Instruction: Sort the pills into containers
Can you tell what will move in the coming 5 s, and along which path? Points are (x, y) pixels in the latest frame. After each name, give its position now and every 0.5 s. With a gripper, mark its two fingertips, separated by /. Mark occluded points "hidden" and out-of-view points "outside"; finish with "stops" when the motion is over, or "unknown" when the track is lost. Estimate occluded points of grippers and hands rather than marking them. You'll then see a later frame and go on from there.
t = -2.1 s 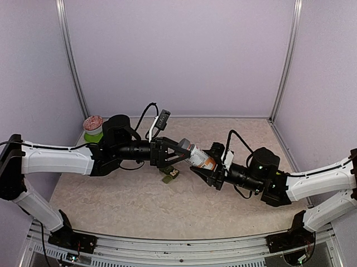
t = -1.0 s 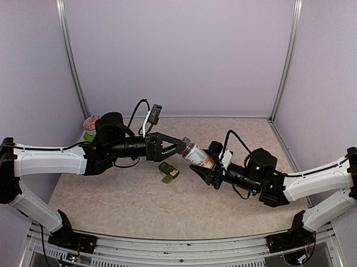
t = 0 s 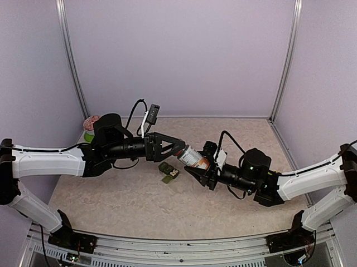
robot's left gripper: (179, 141)/(184, 145) (178, 141)/(184, 144) (178, 142)/(184, 145) (178, 143)/(185, 146) (178, 141)/(184, 145) (177, 141)/(184, 144) (178, 142)/(184, 145) (178, 142)/(182, 144) (180, 144)/(183, 146) (181, 151)/(186, 151) (183, 150)/(186, 149)

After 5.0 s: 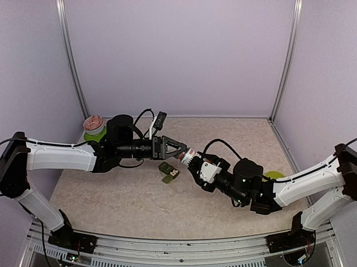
pill bottle with grey cap and white-orange label: (192, 159) (192, 160) (195, 159) (198, 152) (194, 152) (186, 152) (180, 158) (183, 158) (187, 158) (188, 159) (188, 164)
robot's left gripper: (182, 150)/(186, 149) (183, 150)/(186, 151) (184, 149)/(186, 157) (179, 143)/(182, 148) (179, 146)/(184, 149) (179, 145)/(185, 148) (179, 146)/(185, 149) (174, 146)/(181, 148) (172, 152)/(177, 152) (174, 155)/(176, 154) (173, 160)/(174, 162)
robot's right gripper: (188, 168)/(197, 155) (187, 169)/(195, 156) (189, 169)/(196, 157) (193, 162)/(201, 151) (189, 160)/(198, 149) (178, 164)/(186, 152) (175, 169)/(182, 157) (178, 170)/(185, 157) (183, 169)/(190, 155) (184, 169)/(191, 155) (183, 175)/(189, 162)

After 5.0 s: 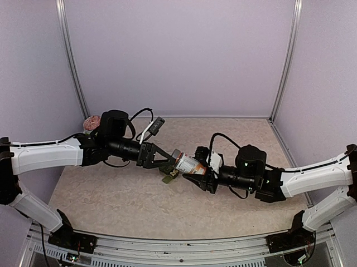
pill bottle with grey cap and white-orange label: (188, 164) (189, 165) (192, 157) (192, 152) (188, 150) (186, 150) (185, 151) (185, 150) (180, 153) (174, 159) (180, 158)
robot's left gripper: (173, 160)/(174, 162) (173, 159)/(173, 164) (169, 148)/(172, 157) (171, 143)/(178, 145) (175, 145)/(183, 146) (175, 147)/(182, 147) (173, 144)/(182, 145) (171, 144)/(180, 142) (169, 145)/(179, 142) stops
robot's right gripper: (183, 175)/(189, 162) (185, 176)/(188, 165) (188, 168)/(193, 157) (186, 162)/(193, 151) (180, 160)/(188, 149) (169, 167)/(176, 156) (174, 167)/(182, 155) (180, 159)/(190, 148) (175, 162)/(185, 151) (169, 169)/(178, 157) (179, 168)/(187, 155)

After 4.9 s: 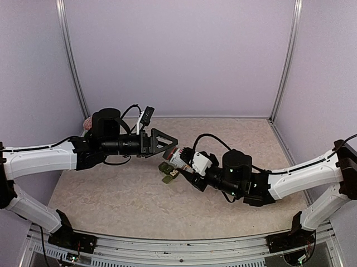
pill bottle with grey cap and white-orange label: (180, 159) (183, 154) (185, 154) (187, 152) (189, 157) (189, 162) (187, 162) (185, 162) (186, 159) (188, 156) (190, 152)
robot's left gripper: (168, 146)/(177, 142) (167, 148)/(174, 142) (172, 151)/(177, 147) (175, 147)/(178, 146) (177, 146)/(176, 152) (176, 149)/(172, 166) (172, 148)/(175, 149) (177, 155)/(180, 152) (178, 155)/(181, 153) (179, 148)/(181, 150) (177, 141)/(181, 140)
robot's right gripper: (178, 169)/(186, 156) (181, 164)/(190, 150) (181, 164)/(190, 151) (181, 162)/(190, 149) (182, 166)/(189, 155) (189, 172)/(191, 162) (191, 172)/(196, 157) (184, 173)/(190, 157) (184, 171)/(191, 156) (182, 168)/(190, 156) (185, 163)/(194, 152)

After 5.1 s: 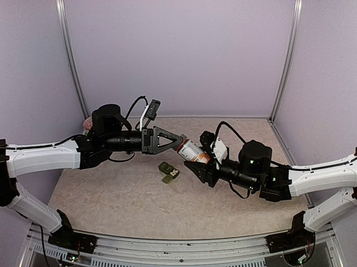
pill bottle with grey cap and white-orange label: (191, 151) (185, 149) (175, 153) (176, 156) (179, 157) (181, 156) (182, 155) (184, 157) (187, 160) (191, 159) (194, 158)
robot's left gripper: (177, 141)/(182, 140) (176, 141)/(182, 139) (174, 144)/(181, 142) (171, 142)/(177, 139) (170, 146)/(174, 142) (170, 148)/(174, 144) (171, 146)/(173, 143) (173, 145)/(174, 147) (176, 152)/(175, 160) (175, 151)/(175, 161) (163, 140)/(166, 142)
robot's right gripper: (186, 161)/(195, 150) (180, 157)/(190, 146) (167, 165)/(176, 153) (169, 167)/(178, 154) (177, 166)/(186, 152) (179, 165)/(187, 151) (179, 164)/(187, 150) (180, 166)/(186, 156) (188, 172)/(187, 168) (191, 167)/(188, 165) (197, 158)/(200, 151)

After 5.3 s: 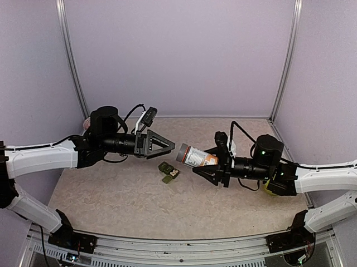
pill bottle with grey cap and white-orange label: (196, 157) (191, 161) (190, 161) (189, 162) (189, 161) (182, 155) (168, 150) (150, 149) (139, 152) (129, 155) (119, 158)
robot's left gripper: (171, 150)/(174, 146) (178, 155)/(179, 152) (178, 155)/(179, 153) (177, 156)/(178, 155) (175, 154)/(176, 155) (169, 147)/(171, 149) (154, 143)/(160, 145) (137, 143)/(145, 144) (124, 147)/(134, 149) (112, 149)/(122, 151) (109, 150)/(120, 153)
robot's right gripper: (193, 168)/(197, 156) (188, 172)/(193, 157) (187, 170)/(192, 156) (186, 172)/(191, 158) (186, 170)/(190, 160) (184, 169)/(195, 152) (187, 167)/(200, 151) (190, 166)/(204, 150) (190, 166)/(205, 150) (191, 167)/(205, 151) (191, 170)/(206, 153)

